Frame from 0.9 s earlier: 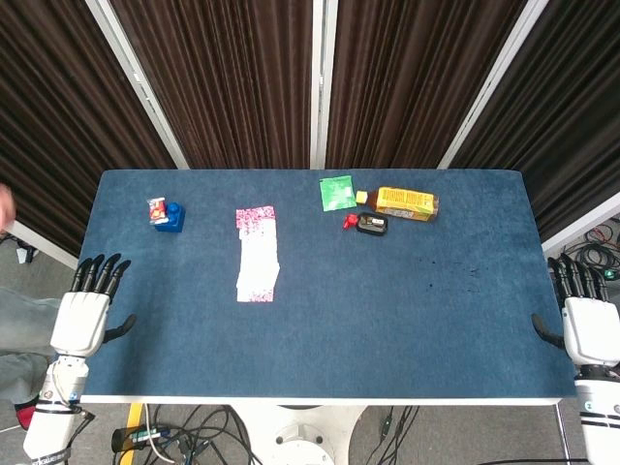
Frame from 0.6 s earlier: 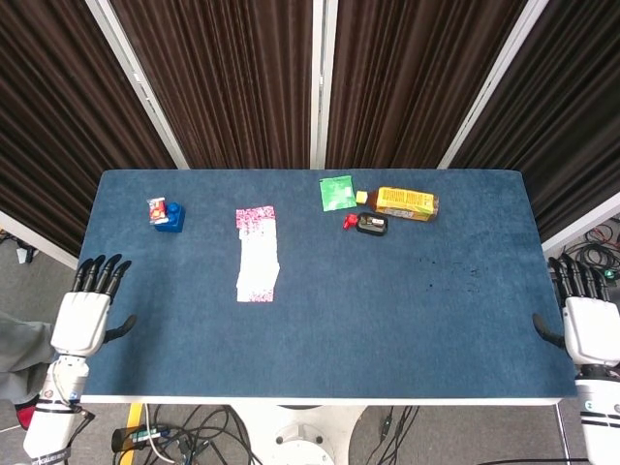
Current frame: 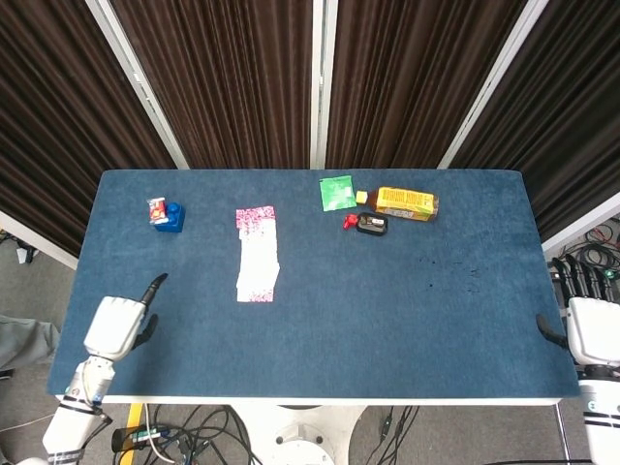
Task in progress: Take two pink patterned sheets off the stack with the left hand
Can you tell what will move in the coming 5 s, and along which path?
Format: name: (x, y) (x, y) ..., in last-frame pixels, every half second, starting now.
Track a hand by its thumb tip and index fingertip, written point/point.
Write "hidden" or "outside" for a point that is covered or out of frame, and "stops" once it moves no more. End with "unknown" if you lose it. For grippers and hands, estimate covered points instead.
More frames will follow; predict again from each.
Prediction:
pink patterned sheet: (255, 291) (255, 291) (255, 291) (251, 291) (234, 289) (199, 284) stops
pink patterned sheet: (255, 285) (255, 285) (255, 285) (255, 285) (255, 285) (255, 285) (255, 285) (255, 285) (255, 285) (257, 291) (268, 319)
left robot hand: (156, 316)/(166, 275) (201, 326)/(218, 294) (230, 322)/(249, 295) (233, 319)/(251, 292) (217, 321)/(232, 293) (187, 311)/(198, 284) (198, 304)/(214, 276) (243, 309)/(260, 283) (239, 306)/(255, 280) (240, 316)/(255, 290) (248, 341)/(266, 316)
right robot hand: (539, 316)/(555, 260) (544, 315)/(562, 258) (548, 316)/(568, 258) (551, 316)/(571, 259) (549, 317)/(568, 260) (546, 316)/(565, 259) (543, 314)/(560, 258) (548, 316)/(567, 259) (555, 317)/(575, 260) stops

